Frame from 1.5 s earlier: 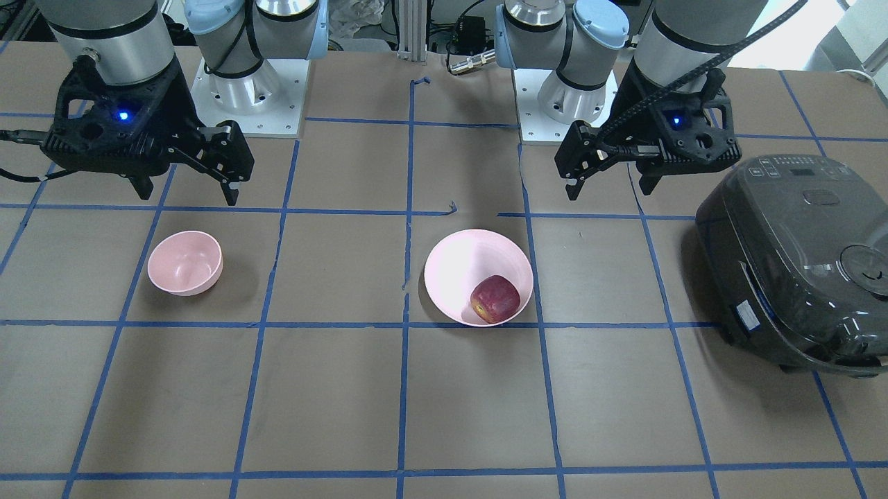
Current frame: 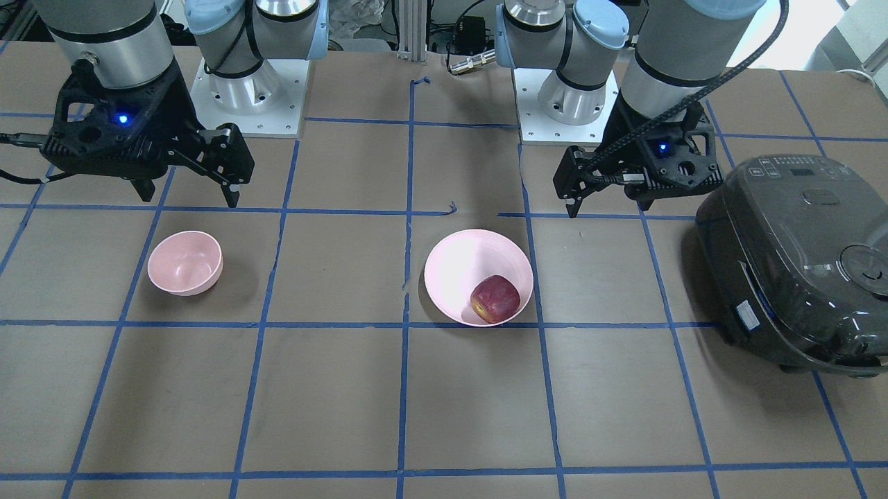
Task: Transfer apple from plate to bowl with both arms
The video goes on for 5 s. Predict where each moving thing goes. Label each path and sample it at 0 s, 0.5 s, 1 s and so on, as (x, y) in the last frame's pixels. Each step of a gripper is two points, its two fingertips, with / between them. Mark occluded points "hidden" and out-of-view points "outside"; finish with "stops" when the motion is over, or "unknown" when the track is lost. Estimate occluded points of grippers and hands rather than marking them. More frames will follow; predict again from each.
red apple: (495, 298) (495, 298) (495, 298) (495, 298) (495, 298) (495, 298) (495, 298) (492, 296) (486, 291) (481, 286) (486, 283)
small pink bowl: (185, 262) (185, 262) (185, 262) (185, 262) (185, 262) (185, 262) (185, 262) (190, 266) (202, 277) (227, 285) (296, 281)
robot's left gripper: (638, 206)/(573, 213) (612, 233)/(552, 239) (583, 265)/(531, 281) (548, 290)/(507, 319) (536, 293)/(500, 326) (525, 282)/(491, 314) (517, 290)/(483, 321) (511, 292)/(478, 321) (493, 298)/(464, 316) (496, 288)/(461, 300) (506, 285)/(467, 288)
robot's right gripper: (232, 200)/(154, 195) (221, 204)/(143, 197) (222, 205)/(146, 197) (219, 209)/(143, 201) (153, 224)/(84, 214) (152, 245)/(97, 244) (178, 263)/(142, 263) (176, 269)/(156, 269) (162, 275)/(160, 275) (206, 291)/(204, 291) (289, 281)/(287, 281)

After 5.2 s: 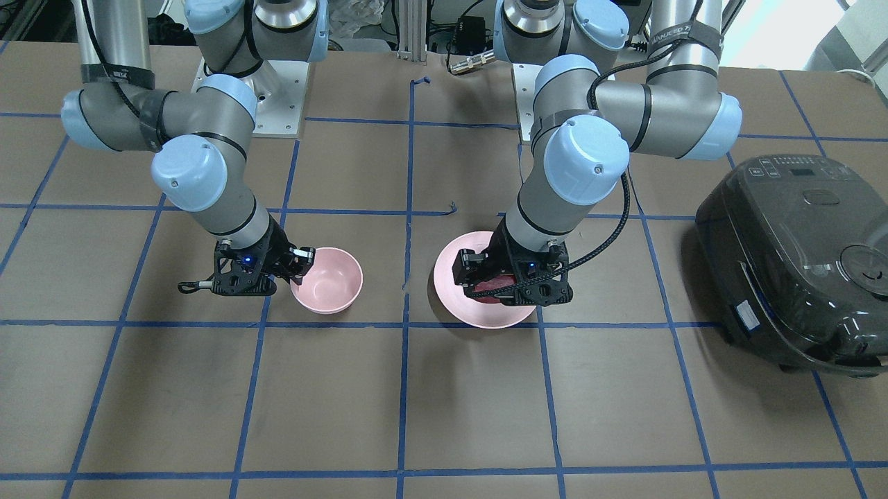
red apple: (488, 281) (458, 275) (427, 269) (388, 272) (349, 274) (324, 276) stops
robot's left gripper: (506, 287)/(467, 289) (494, 283)/(453, 279) (442, 275)/(399, 269) (382, 277)/(340, 274) (347, 283)/(306, 283) (339, 282)/(299, 283) (342, 283)/(303, 285) (353, 282)/(301, 283) (376, 283)/(319, 277) (478, 260)/(416, 253) (562, 195)/(496, 192)
robot's right gripper: (300, 279)/(297, 279) (310, 283)/(269, 284) (268, 266)/(209, 265) (239, 197)/(169, 193) (227, 180)/(151, 176) (219, 191)/(141, 187) stops

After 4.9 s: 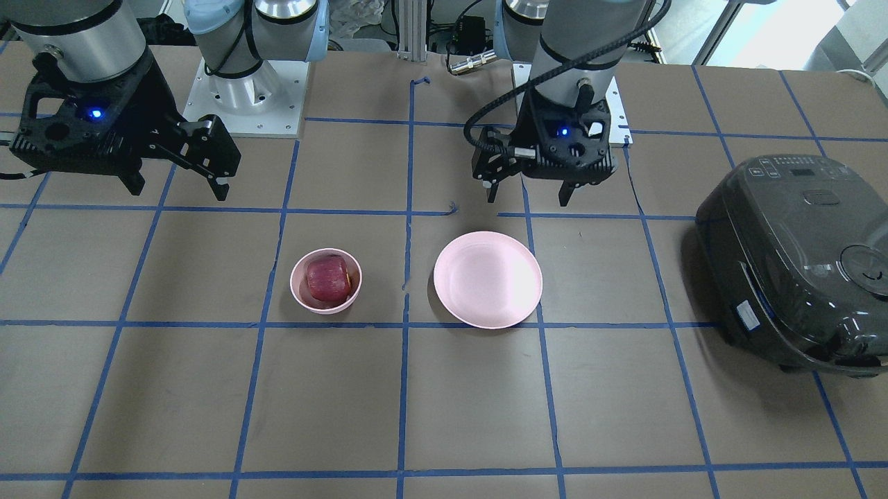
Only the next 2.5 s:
robot's left gripper: (557, 203)/(492, 200) (577, 158)/(508, 155) (579, 164)/(510, 161) (580, 166)/(511, 163) (590, 169)/(520, 162) (593, 178)/(522, 170)

